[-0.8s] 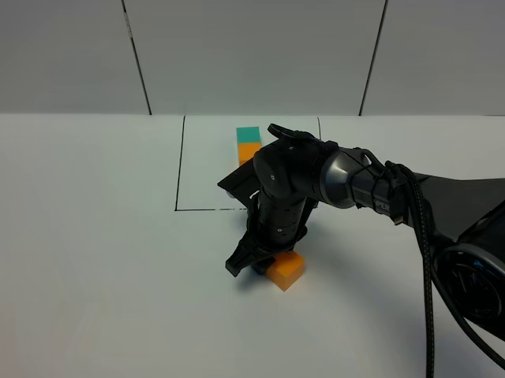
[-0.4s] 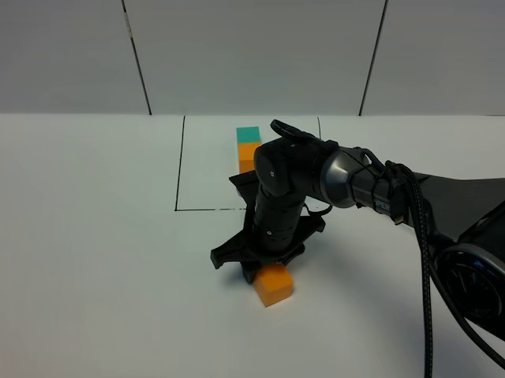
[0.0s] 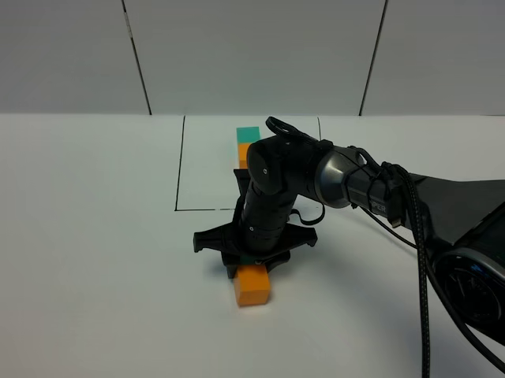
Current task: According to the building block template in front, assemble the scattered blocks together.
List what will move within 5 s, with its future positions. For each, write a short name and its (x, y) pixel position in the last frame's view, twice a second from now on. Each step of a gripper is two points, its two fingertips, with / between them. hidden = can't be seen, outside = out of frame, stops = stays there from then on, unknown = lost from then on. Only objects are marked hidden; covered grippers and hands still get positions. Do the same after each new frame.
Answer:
orange block: (252, 285) (256, 279) (259, 275) stops
teal block: (250, 261) hidden hidden hidden hidden (260, 252) stops
black robot gripper: (232, 276)/(267, 272) (237, 270)/(272, 267) (241, 266)/(275, 264) (241, 266)/(275, 263) (240, 265)/(277, 264) (234, 265)/(284, 262) (220, 261)/(293, 258) (265, 212)/(345, 205) (365, 176)/(452, 187) outside outside

